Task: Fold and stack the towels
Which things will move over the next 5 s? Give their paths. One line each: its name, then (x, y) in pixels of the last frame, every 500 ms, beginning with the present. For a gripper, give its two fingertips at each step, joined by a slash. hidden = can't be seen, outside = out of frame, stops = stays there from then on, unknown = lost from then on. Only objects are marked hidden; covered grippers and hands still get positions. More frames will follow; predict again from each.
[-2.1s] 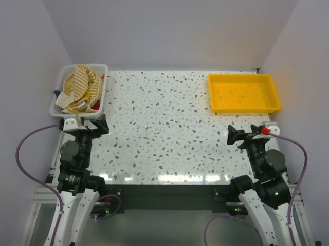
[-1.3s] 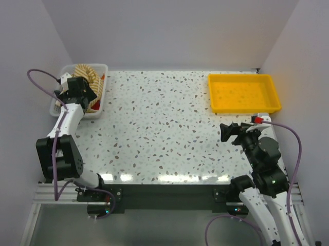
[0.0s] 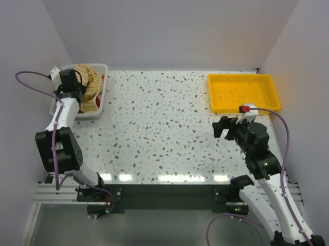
yellow striped towel: (83, 89) (87, 59) (170, 97) (186, 142) (185, 144) (185, 144) (185, 144) (185, 144) (184, 143) (181, 142) (177, 141)
robot's left gripper: (80, 89)/(80, 89) (85, 42)/(85, 42) (151, 80)/(153, 81) (145, 112)/(157, 112) (165, 122)/(177, 129) (187, 128)/(192, 142) (189, 130)/(191, 140) (186, 127)/(188, 137) (188, 135)/(188, 136) (157, 101)/(157, 101) (139, 117)/(139, 117)
robot's right gripper: (213, 123)/(231, 121) (213, 111)/(232, 109) (210, 108)/(229, 104) (190, 117)/(206, 113) (190, 130)/(205, 127) (208, 142)/(220, 146) (206, 143)/(218, 147) (208, 144)/(217, 147) (208, 144)/(217, 147) (209, 144)/(216, 147) (203, 134)/(215, 135)

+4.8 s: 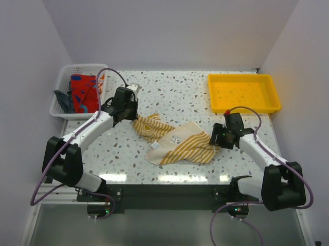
yellow striped towel: (177, 141) (177, 141) (176, 142) (175, 140) (165, 93) (165, 101) (163, 120) (164, 121) (164, 121) (164, 123) (164, 135)
robot's left gripper: (137, 115)/(137, 115) (139, 117)/(139, 117) (137, 116)/(137, 116) (133, 116)/(133, 116) (120, 66)/(120, 66) (107, 89)/(107, 89) (107, 103)/(118, 97) (109, 115)/(124, 110) (102, 122)/(118, 118) stops
robot's right gripper: (209, 143)/(219, 145) (185, 125)/(194, 123) (185, 123)/(193, 121) (188, 121)/(188, 121) (218, 66)/(218, 66) (220, 104)/(220, 104) (218, 126)/(229, 129) (187, 130)/(198, 126) (177, 140)/(184, 133) (180, 143)/(180, 143) (173, 179)/(173, 178)

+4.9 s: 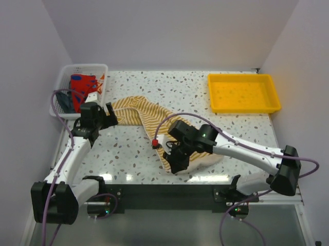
yellow striped towel: (163, 132) (167, 151) (167, 151) (166, 150) (172, 156) (170, 159) (170, 159) (170, 161) (171, 166) stops
robot's left gripper: (100, 122)/(116, 118) (105, 124)/(119, 120) (125, 131)/(134, 129) (141, 139)/(147, 138) (141, 157)/(144, 157) (134, 160)/(141, 159) (140, 136)/(145, 135) (139, 142)/(143, 142) stops
robot's right gripper: (173, 172)/(173, 172) (168, 151)/(173, 144) (174, 125)/(179, 122) (177, 126)/(183, 124) (202, 145)/(209, 144) (191, 128)/(199, 127) (165, 121)/(168, 119) (172, 138)/(176, 136) (178, 143)/(185, 139) (178, 133)/(185, 131) (183, 127)/(183, 127)

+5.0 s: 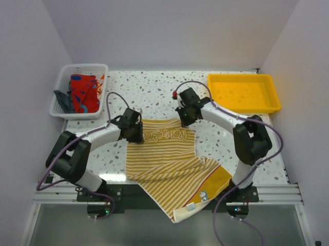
robot's left gripper: (139, 141)/(143, 141) (139, 143)/(142, 143) (138, 145)/(141, 144) (138, 145)/(141, 144) (138, 145)/(141, 144) (137, 145)/(141, 145) (125, 130)/(139, 128) (125, 121)/(136, 120) stops
robot's right gripper: (183, 125)/(183, 125) (173, 142)/(178, 138) (174, 133)/(180, 130) (169, 133)/(175, 130) (172, 136)/(172, 136) (187, 113)/(188, 113) (187, 114)/(195, 112) (187, 115)/(195, 113) (185, 115)/(193, 113) (185, 115)/(190, 113) (186, 115)/(186, 115)

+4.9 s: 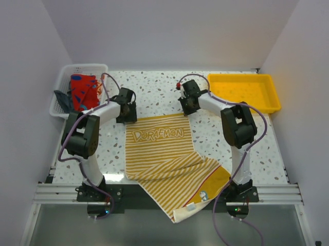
yellow striped towel: (171, 164) (171, 164) (169, 143) (167, 122) (167, 116) (169, 122) (169, 126) stops
robot's left gripper: (124, 122)/(134, 121) (129, 122)/(129, 122) (130, 113)/(130, 113) (126, 58)/(126, 58) (127, 54)/(127, 54) (131, 83)/(131, 83) (131, 102)/(134, 102) (114, 103)/(132, 102) (97, 124)/(116, 121) stops
robot's right gripper: (186, 115)/(186, 115) (185, 115)/(185, 115) (185, 108)/(186, 108) (194, 54)/(194, 54) (194, 50)/(194, 50) (188, 78)/(189, 78) (188, 94)/(189, 94) (167, 123)/(179, 115) (154, 166)/(159, 157) (151, 168)/(153, 163) (150, 173)/(151, 172)

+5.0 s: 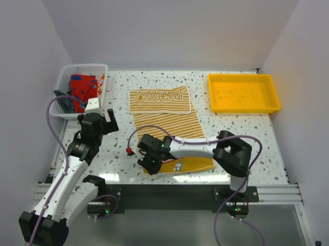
yellow striped towel: (169, 127) (169, 128) (169, 130) (169, 130) (169, 130) (169, 130) (169, 130) (169, 130) (169, 131) (171, 138) (172, 142)
robot's left gripper: (95, 123)/(114, 120) (96, 123)/(114, 120) (111, 118)/(128, 114) (122, 109)/(134, 105) (129, 110)/(136, 107) (133, 108)/(135, 107) (134, 107)/(135, 106) (134, 107)/(135, 106) (132, 104)/(132, 103) (142, 145)/(142, 144) (146, 158)/(147, 158)
robot's right gripper: (150, 174)/(150, 173) (152, 191)/(153, 185) (173, 121)/(183, 117) (178, 107)/(188, 108) (175, 105)/(184, 108) (179, 104)/(187, 107) (186, 108)/(192, 111) (188, 109)/(188, 109) (192, 99)/(192, 99) (205, 122)/(205, 122) (204, 149)/(205, 149)

